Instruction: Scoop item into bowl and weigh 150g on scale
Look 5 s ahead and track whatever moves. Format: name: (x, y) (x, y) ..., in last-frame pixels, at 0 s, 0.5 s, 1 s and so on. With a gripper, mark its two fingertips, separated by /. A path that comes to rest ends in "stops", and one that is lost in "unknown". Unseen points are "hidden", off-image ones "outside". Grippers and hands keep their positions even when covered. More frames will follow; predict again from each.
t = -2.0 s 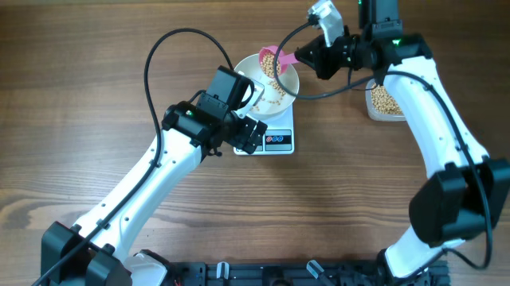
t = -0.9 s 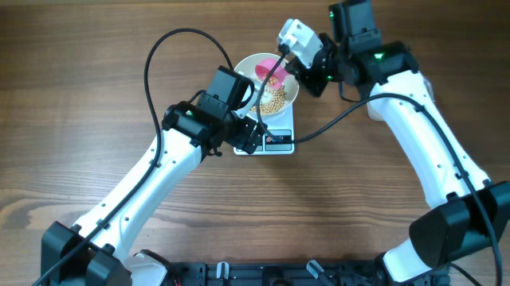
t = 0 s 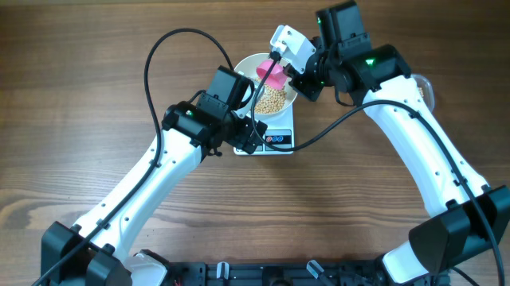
pink measuring scoop: (273, 74) (273, 75) (276, 80) (276, 80) (276, 80) (277, 67) (274, 68) (352, 56) (411, 56) (419, 71) (418, 90)
robot's left gripper: (224, 110)/(258, 132) (224, 108)/(258, 130) (233, 113)/(265, 136) (191, 121)/(228, 143) stops
robot's right gripper: (287, 71)/(287, 70) (288, 72)/(288, 72) (289, 75)/(289, 75) (289, 76)/(289, 75) (289, 76)/(289, 76) (298, 66)/(299, 65) (297, 67)/(297, 66) (354, 46)/(355, 45) (422, 53)/(423, 53) (432, 59)/(433, 59) (430, 76)/(431, 76)

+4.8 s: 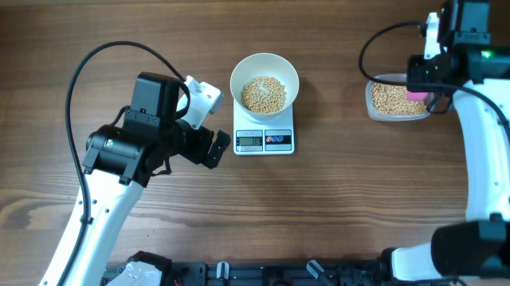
pink measuring scoop: (418, 89) (420, 90) (419, 94) (417, 97) (411, 98) (403, 98) (395, 98) (398, 98) (399, 98) (398, 97) (405, 96)
robot's right gripper: (426, 76)/(427, 76) (421, 70)/(422, 70) (413, 75)/(414, 75) (411, 82)/(412, 81) (380, 87)/(380, 87) (380, 97)/(380, 96) (395, 91)/(395, 91) (408, 91)/(408, 91) (409, 93)/(410, 93) (414, 92)/(414, 92) (433, 91)/(433, 91)

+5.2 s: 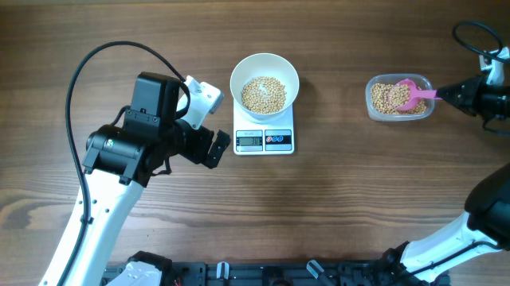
pink measuring scoop: (408, 95) (394, 75) (292, 53) (271, 53) (270, 59) (271, 65) (310, 59) (385, 58) (440, 84) (442, 87) hidden
robot's right gripper: (439, 93)/(439, 93) (430, 78)/(430, 78) (314, 40)/(314, 40) (298, 57)/(298, 57) (301, 55)/(301, 54) (295, 60)/(295, 59) (294, 65)/(294, 64) (431, 61)/(432, 61) (457, 81)/(458, 81) (444, 82)/(445, 82) (409, 83)/(409, 83)

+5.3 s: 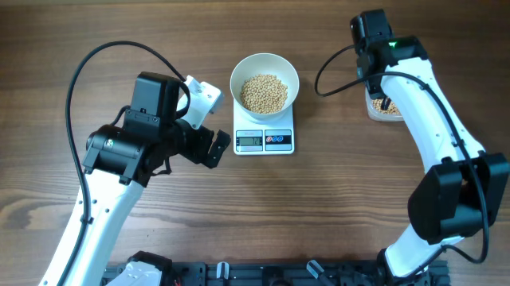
pink measuring scoop: hidden hidden (390, 102) (394, 100) (398, 98) (402, 98) (409, 97) (391, 71) (337, 46) (281, 51) (268, 62)
robot's right gripper: (403, 80)/(404, 80) (383, 94)/(384, 93) (371, 90)/(372, 90) (399, 85)/(400, 85) (408, 90)/(409, 90) (418, 96)/(418, 96) (434, 96)/(435, 96) (447, 84)/(447, 85) (348, 29)/(348, 29) (307, 52)/(307, 52) (292, 58)/(292, 58)

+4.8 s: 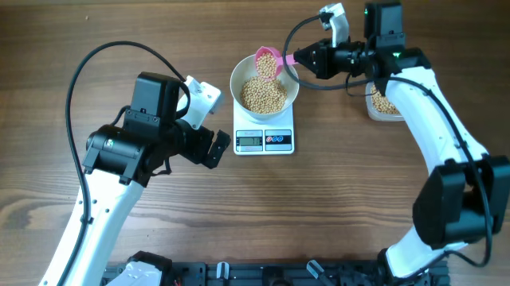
pink measuring scoop: (273, 62) (271, 70) (273, 75) (296, 83) (356, 99) (404, 111) (401, 108) (397, 106) (390, 102) (388, 98) (394, 99)
robot's right gripper: (297, 56)/(297, 55) (297, 66)/(297, 66) (287, 72)/(287, 72) (284, 72)/(284, 72) (335, 40)/(336, 40) (405, 94)/(406, 94) (398, 75)/(399, 75) (384, 91)/(385, 91) (381, 91)/(382, 91) (397, 94)/(397, 94) (402, 103)/(402, 103)

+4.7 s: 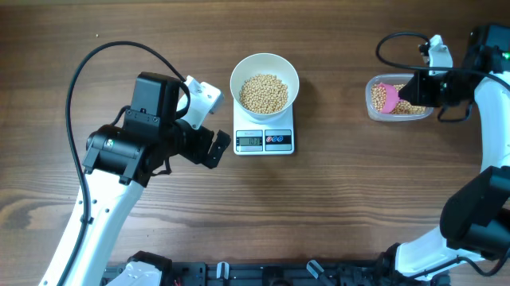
pink measuring scoop: (390, 98) (397, 99) (406, 93) (369, 67) (291, 44) (270, 48) (269, 54) (272, 57) (274, 59) stops
robot's right gripper: (401, 94)/(402, 94) (409, 103)/(410, 104) (436, 104)/(436, 104) (425, 76)/(425, 76) (313, 50)/(313, 50) (301, 49)/(302, 49) (301, 53)/(301, 53) (301, 54)/(301, 53) (305, 59)/(305, 58) (290, 65)/(291, 65) (293, 61)/(293, 60)

